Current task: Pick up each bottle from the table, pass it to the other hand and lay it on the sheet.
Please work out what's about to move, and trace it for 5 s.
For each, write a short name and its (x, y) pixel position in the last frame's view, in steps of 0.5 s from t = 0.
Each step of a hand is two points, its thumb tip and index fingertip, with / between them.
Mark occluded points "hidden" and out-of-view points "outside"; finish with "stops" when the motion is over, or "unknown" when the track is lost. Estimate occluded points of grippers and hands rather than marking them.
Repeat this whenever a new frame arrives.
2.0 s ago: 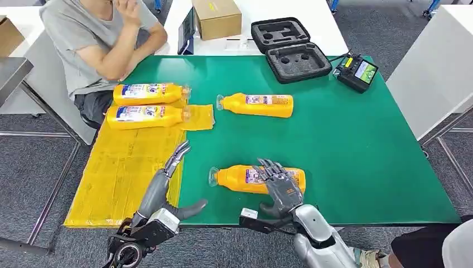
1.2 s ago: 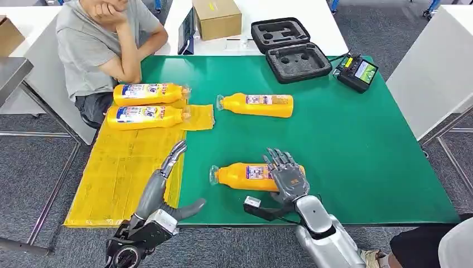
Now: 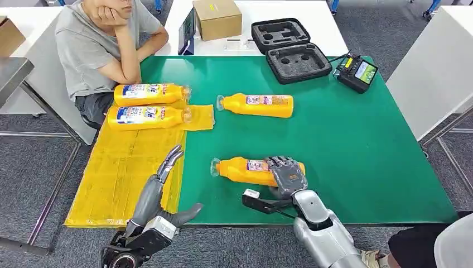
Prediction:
orange detergent bottle: (259, 172) (256, 172) (241, 172) (234, 176) (240, 172) (248, 166) (256, 160) (265, 154) (252, 154) (245, 155) (241, 157)
left robot hand: (202, 205)/(181, 145) (202, 206)/(182, 146) (202, 204)/(181, 144) (203, 193)/(176, 135) (206, 172)/(174, 130) (218, 178)/(190, 134) (230, 184)/(207, 138) (242, 190)/(224, 142) (246, 187)/(223, 144) (249, 185)/(223, 146) (250, 185)/(223, 149)
right robot hand: (270, 190)/(265, 158) (265, 189)/(262, 158) (256, 190)/(251, 159) (247, 199)/(245, 166) (246, 195)/(249, 161) (252, 190)/(258, 156) (258, 184)/(267, 152) (265, 178)/(276, 148) (255, 181)/(264, 149) (250, 183)/(258, 150) (248, 187)/(254, 152)
human hand on the left: (95, 15)/(99, 8) (95, 17)/(98, 10) (89, 19)/(92, 13) (89, 18)/(92, 12) (87, 16)/(90, 10) (88, 16)/(92, 10) (89, 16)/(93, 9) (90, 16)/(95, 9) (87, 17)/(90, 10) stops

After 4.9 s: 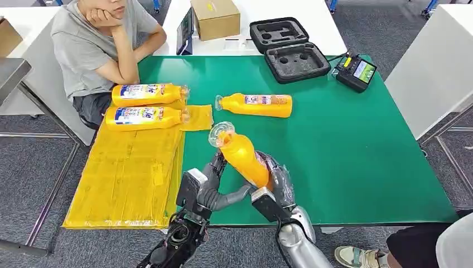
orange detergent bottle: (242, 157) (234, 159) (230, 161) (230, 162) (229, 163) (214, 150) (201, 143) (170, 138) (149, 141) (153, 150) (154, 151)
orange detergent bottle: (256, 105) (256, 105) (256, 105) (256, 105) (256, 105) (256, 105) (256, 105) (257, 106) (261, 124) (266, 161) (265, 165)
left robot hand: (251, 186)/(224, 148) (248, 182)/(220, 151) (246, 179)/(218, 152) (244, 179)/(217, 153) (242, 178)/(217, 153) (227, 164)/(197, 140) (206, 158)/(200, 125) (180, 152)/(182, 121) (165, 154)/(169, 128) (169, 163)/(175, 138) (170, 164)/(176, 139)
right robot hand: (249, 186)/(255, 152) (243, 190)/(248, 154) (239, 191)/(245, 155) (237, 192)/(244, 155) (236, 192)/(242, 155) (231, 194)/(248, 151) (231, 195)/(248, 152) (228, 195)/(246, 152) (225, 197)/(242, 152) stops
human hand on the left: (86, 17)/(88, 11) (86, 17)/(88, 11) (86, 17)/(88, 11) (86, 17)/(88, 11) (86, 17)/(88, 11) (86, 17)/(88, 11) (90, 13)/(91, 4) (171, 60)/(169, 66) (232, 114)/(227, 131) (234, 147)/(228, 166) (222, 97)/(225, 108)

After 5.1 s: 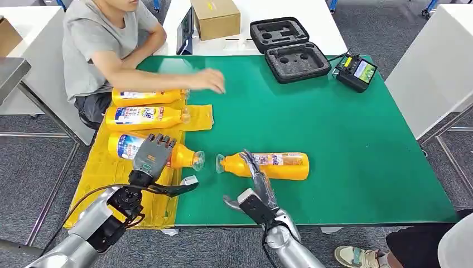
orange detergent bottle: (154, 151) (145, 149) (136, 149) (138, 148) (142, 145) (143, 143) (144, 142) (144, 141) (144, 133) (143, 130) (143, 130)
left robot hand: (170, 164)/(176, 139) (160, 162)/(166, 136) (154, 163)/(158, 137) (156, 162)/(161, 135) (165, 161)/(174, 134) (172, 162)/(184, 129) (175, 161)/(184, 119) (181, 167)/(180, 118) (193, 180)/(186, 125) (205, 198)/(190, 133) (212, 201)/(197, 136)
right robot hand: (223, 198)/(240, 153) (222, 198)/(237, 153) (222, 198)/(238, 153) (223, 199)/(238, 154) (226, 200)/(241, 156) (227, 202)/(243, 158) (228, 202)/(245, 159) (231, 201)/(245, 158) (241, 201)/(248, 160) (268, 200)/(271, 159) (293, 193)/(298, 153)
human hand on the left: (219, 84)/(224, 93) (132, 63)/(135, 72) (146, 16)/(154, 26) (138, 14)/(148, 21) (96, 18)/(100, 14) (87, 16)/(90, 10) (110, 59)/(109, 63) (137, 120)/(128, 142) (140, 109)/(136, 136) (137, 109)/(140, 134) (126, 43)/(132, 50)

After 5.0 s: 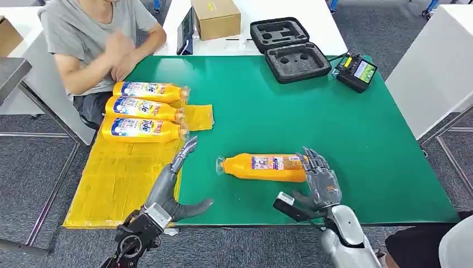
orange detergent bottle: (265, 167) (265, 167) (265, 167) (264, 165) (263, 159) (261, 155) (260, 152) (259, 149) (255, 147) (244, 154) (241, 156)
left robot hand: (212, 201)/(197, 136) (222, 201)/(209, 135) (225, 196)/(211, 131) (225, 196)/(212, 132) (226, 196)/(213, 132) (226, 196)/(213, 132) (222, 189)/(203, 130) (216, 179)/(190, 128) (217, 174)/(186, 129) (239, 181)/(214, 141) (242, 180)/(217, 141)
right robot hand: (293, 193)/(298, 153) (290, 189)/(305, 150) (277, 184)/(285, 145) (276, 181)/(278, 141) (277, 177)/(280, 140) (273, 175)/(275, 143) (269, 176)/(273, 145) (266, 178)/(273, 146) (261, 181)/(271, 148) (252, 188)/(263, 154) (249, 191)/(259, 157)
human hand on the left: (126, 43)/(132, 50) (100, 7)/(99, 1) (99, 16)/(101, 10) (92, 18)/(94, 13) (91, 19)/(94, 13) (96, 15)/(98, 9) (93, 15)/(95, 9) (88, 15)/(90, 9) stops

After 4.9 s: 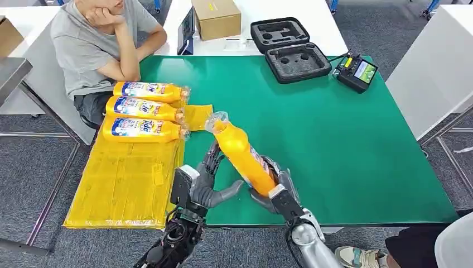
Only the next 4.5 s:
orange detergent bottle: (242, 155) (237, 157) (232, 159) (227, 161) (226, 161) (213, 149) (183, 153) (161, 157) (143, 160) (143, 162)
left robot hand: (242, 181)/(217, 141) (243, 180)/(216, 144) (243, 179)/(214, 147) (243, 178)/(212, 150) (242, 176)/(211, 150) (229, 167)/(196, 141) (180, 168)/(186, 133) (162, 170)/(170, 139) (147, 172)/(157, 143) (146, 175)/(157, 147)
right robot hand: (250, 190)/(260, 156) (245, 192)/(255, 158) (240, 194)/(251, 159) (236, 195)/(246, 161) (231, 204)/(243, 157) (230, 205)/(242, 158) (227, 207)/(239, 159) (225, 204)/(238, 157) stops
human hand on the left: (84, 16)/(86, 10) (84, 16)/(86, 10) (84, 16)/(86, 10) (84, 16)/(86, 10) (106, 9)/(109, 0) (111, 5)/(116, 0) (129, 3)/(143, 4) (102, 10)/(108, 7) (82, 15)/(80, 9) (83, 16)/(84, 10)

